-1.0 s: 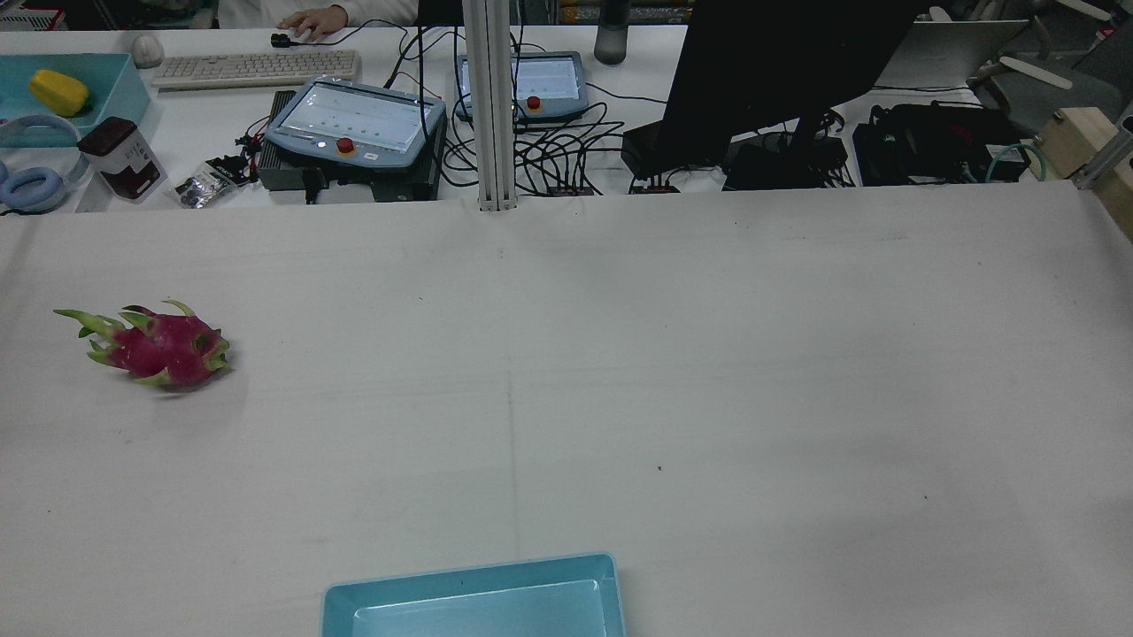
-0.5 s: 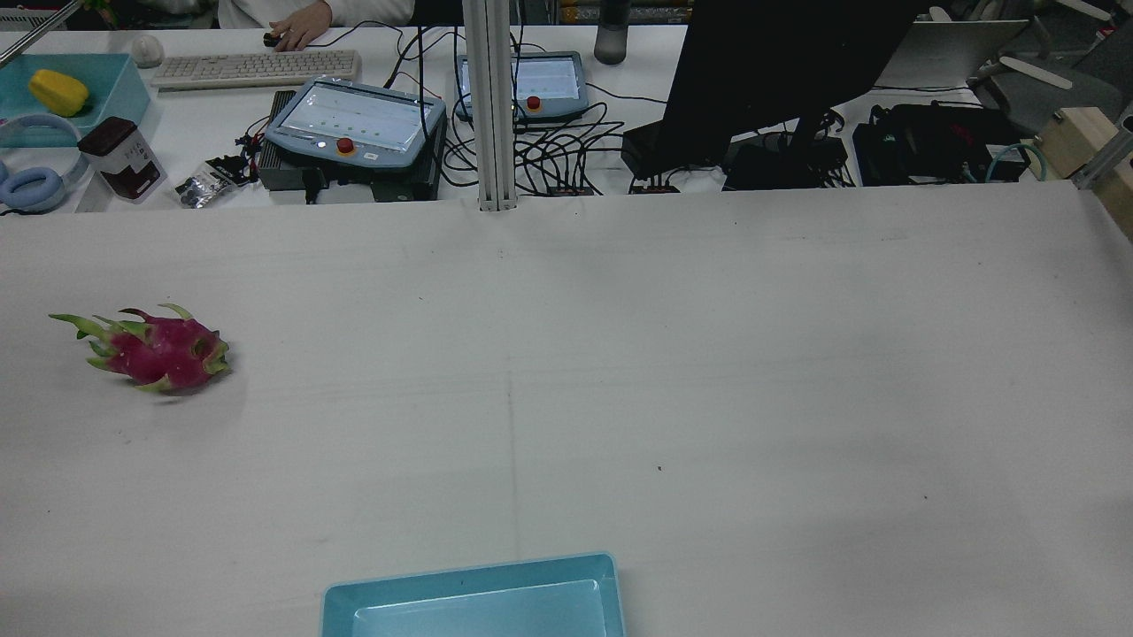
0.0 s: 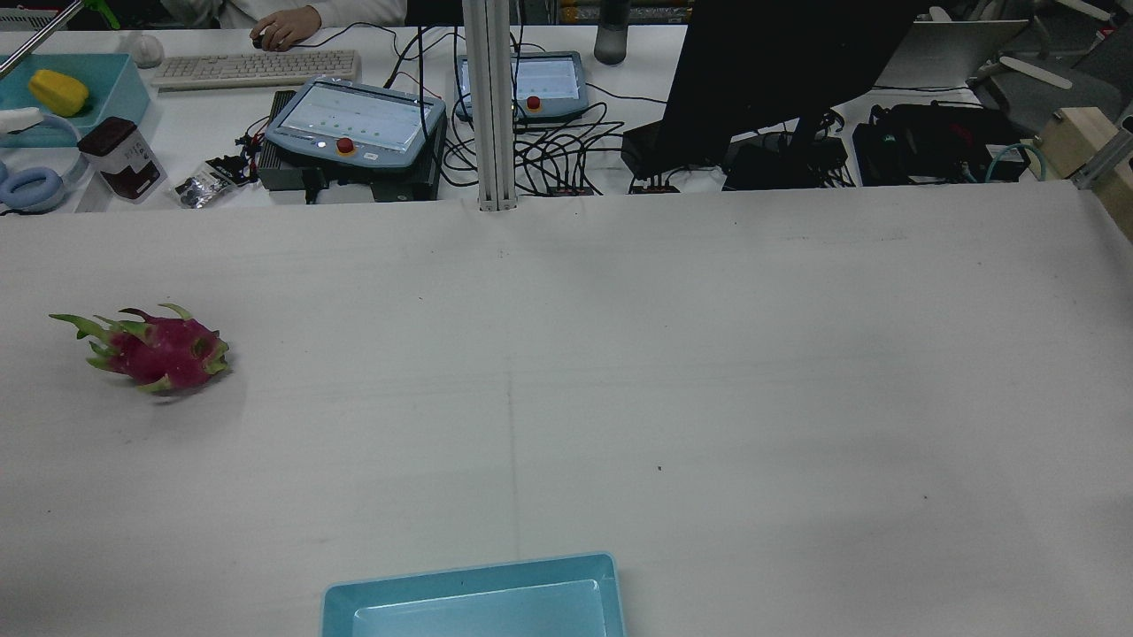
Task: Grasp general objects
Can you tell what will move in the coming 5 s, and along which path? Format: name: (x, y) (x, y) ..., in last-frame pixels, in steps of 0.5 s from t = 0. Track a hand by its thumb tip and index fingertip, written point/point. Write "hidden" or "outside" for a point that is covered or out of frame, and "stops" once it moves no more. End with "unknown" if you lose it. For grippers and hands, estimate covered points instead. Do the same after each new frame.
left white and black robot hand: (0, 248)/(41, 117) (3, 335)/(178, 204) (57, 386)/(228, 242) (109, 409)/(251, 258) (162, 418)/(251, 270) (177, 417)/(236, 267) (164, 419)/(221, 268) (159, 433)/(222, 282) (150, 436)/(200, 296) (157, 425)/(180, 306) (173, 411)/(170, 313)

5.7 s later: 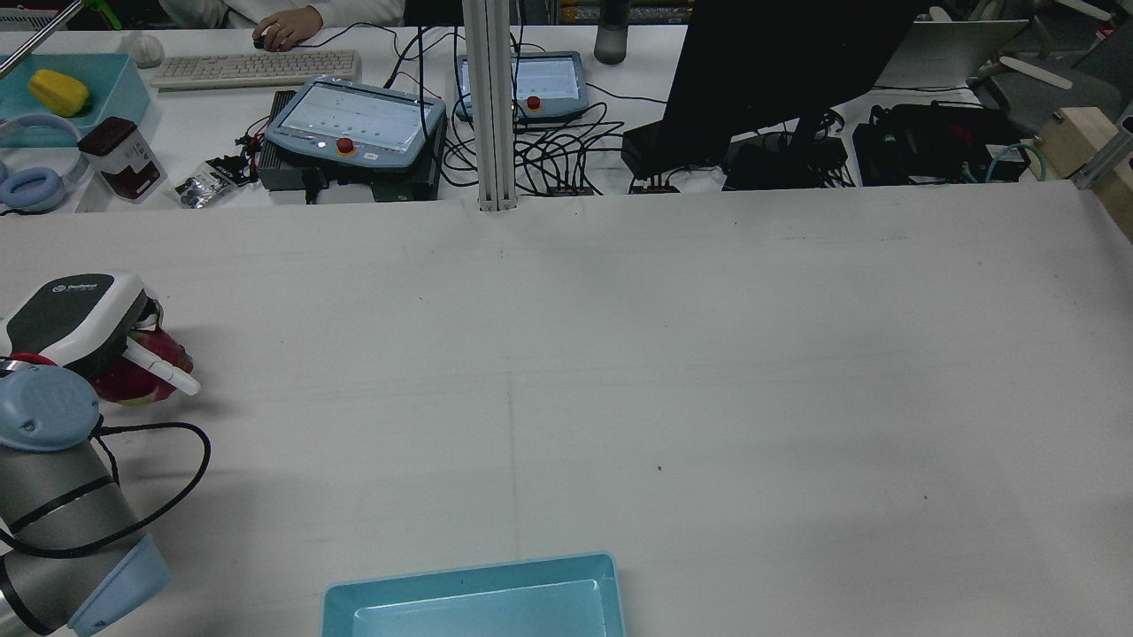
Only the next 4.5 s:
pink dragon fruit: (131, 363) (118, 321) (69, 237) (96, 256) (168, 370) (294, 504) (360, 601) (408, 633) (458, 635) (487, 635)
black computer mouse: (273, 37) (273, 37) (273, 37) (273, 37) (273, 37) (273, 37) (273, 37) (281, 37) (296, 36) (304, 35)
left white and black robot hand: (195, 389)/(154, 324) (183, 345)/(133, 278) (130, 252)/(73, 180) (104, 292)/(104, 196) (139, 421)/(183, 307) (258, 572)/(318, 438) (313, 635)/(389, 552) (312, 624)/(441, 550) (287, 602)/(494, 471) (273, 589)/(524, 426)
human hand on the right: (281, 46)/(264, 46) (281, 46)/(264, 46) (281, 46)/(264, 46) (281, 46)/(264, 46) (281, 46)/(264, 46) (281, 46)/(264, 46) (281, 46)/(264, 46) (290, 46)/(273, 46) (306, 45)/(290, 46) (315, 44)/(299, 46)

